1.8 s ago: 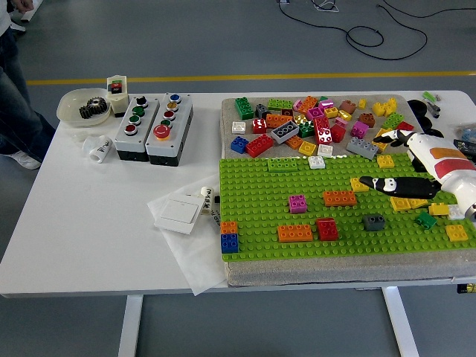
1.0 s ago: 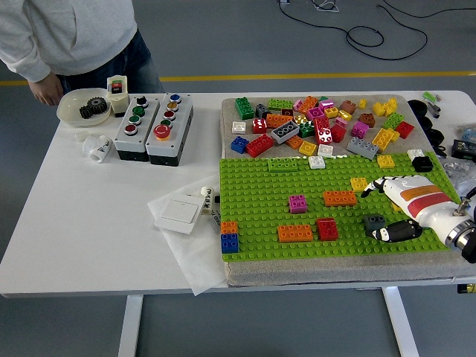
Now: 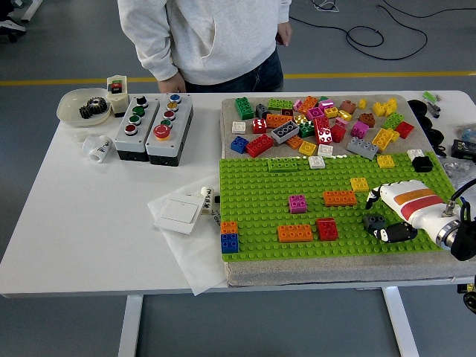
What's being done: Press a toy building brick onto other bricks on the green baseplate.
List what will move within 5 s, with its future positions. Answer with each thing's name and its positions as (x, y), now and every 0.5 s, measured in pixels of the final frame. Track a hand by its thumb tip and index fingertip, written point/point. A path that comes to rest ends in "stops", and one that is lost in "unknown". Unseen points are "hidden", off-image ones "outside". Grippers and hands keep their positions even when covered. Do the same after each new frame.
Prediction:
white five-fingered robot hand: (367, 229)/(367, 209) (368, 229)/(369, 210) (368, 230)/(370, 214) (366, 228)/(369, 212) (365, 228)/(371, 215) (366, 227)/(373, 213) (370, 230)/(375, 210) (375, 232)/(378, 211) (375, 232)/(378, 213) (373, 230)/(376, 213) (370, 221)/(379, 209)
human hand on the left: (184, 90)/(177, 97) (187, 89)/(179, 97) (216, 67)/(212, 76) outside outside outside outside outside outside outside outside
human hand on the right: (284, 44)/(288, 45) (356, 71)/(361, 77) outside outside outside outside outside outside (342, 48)/(348, 50) (376, 104)/(390, 114) (350, 147)/(370, 167)

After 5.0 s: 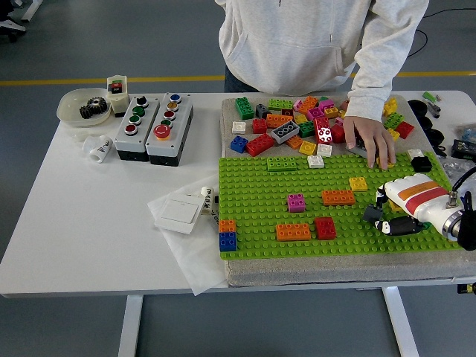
dark gray toy brick: (373, 214) (370, 216) (364, 222) (364, 222) (364, 221) (370, 222) (371, 221) (366, 220) stops
white five-fingered robot hand: (370, 221)/(379, 209) (367, 219)/(376, 210) (366, 217)/(373, 205) (351, 219)/(360, 203) (339, 238)/(344, 207) (337, 241)/(342, 208) (346, 237)/(353, 205) (350, 235)/(357, 204) (354, 229)/(361, 202) (356, 228)/(364, 203) (358, 230)/(365, 206)
human hand on the left: outside outside outside outside outside outside outside outside (198, 48)/(195, 57) (172, 79)/(161, 82) (159, 95)/(143, 95)
human hand on the right: (350, 147)/(370, 167) (350, 148)/(371, 168) (350, 148)/(371, 168) (364, 172)/(378, 184) (361, 205)/(376, 215) (367, 214)/(381, 225) (362, 214)/(380, 226) (361, 209)/(383, 225) (377, 108)/(389, 115) (349, 90)/(363, 89) (334, 93)/(351, 90)

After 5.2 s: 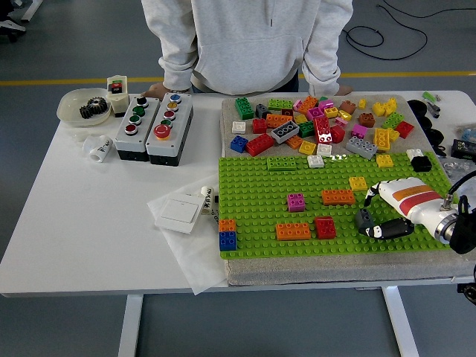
dark gray toy brick: (364, 220) (364, 219) (364, 219) (363, 218) (358, 211) (335, 209) (329, 218) (330, 221) stops
white five-fingered robot hand: (359, 231)/(365, 207) (358, 227)/(365, 208) (359, 226)/(367, 209) (356, 225)/(364, 209) (352, 219)/(361, 201) (330, 217)/(337, 199) (325, 227)/(329, 209) (325, 230)/(329, 211) stops

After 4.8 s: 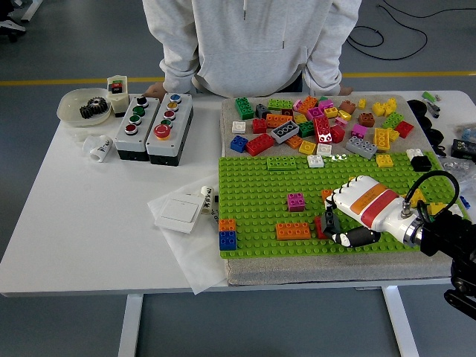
white five-fingered robot hand: (325, 233)/(328, 213) (325, 233)/(328, 213) (325, 232)/(327, 212) (325, 232)/(326, 211) (326, 231)/(325, 210) (325, 232)/(322, 210) (315, 229)/(313, 205) (317, 204)/(321, 173) (325, 223)/(330, 198) (322, 239)/(327, 215) (311, 242)/(317, 219)

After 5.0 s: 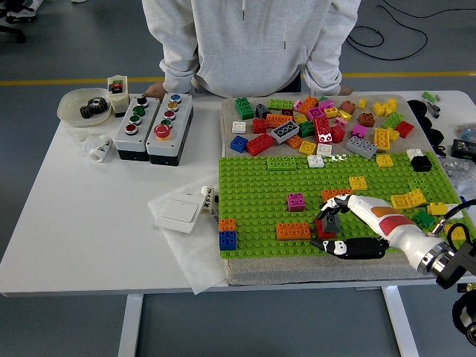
white five-fingered robot hand: (311, 242)/(317, 219) (305, 241)/(311, 218) (305, 242)/(312, 220) (308, 244)/(314, 223) (311, 244)/(319, 224) (314, 242)/(322, 223) stops

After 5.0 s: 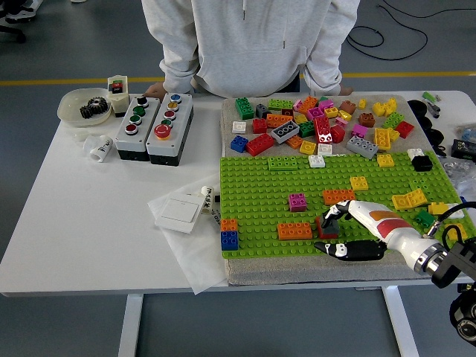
white five-fingered robot hand: (314, 245)/(323, 227) (313, 239)/(321, 220) (328, 203)/(337, 179) (347, 174)/(356, 145) (378, 178)/(388, 155) (385, 187)/(395, 167) (379, 192)/(387, 172) (369, 192)/(375, 173) (324, 192)/(327, 171) (294, 192)/(294, 168) (273, 209)/(270, 172)
human hand on the left: (159, 97)/(143, 95) (159, 97)/(143, 95) (157, 83)/(150, 87) (134, 54)/(132, 62) outside outside outside outside outside outside outside
human hand on the right: (336, 94)/(352, 91) (336, 94)/(352, 91) (320, 86)/(329, 91) (274, 68)/(278, 73) (123, 74)/(129, 76) (7, 77)/(15, 75) (9, 42)/(16, 43) (16, 17)/(22, 20) (19, 32)/(23, 37) outside outside

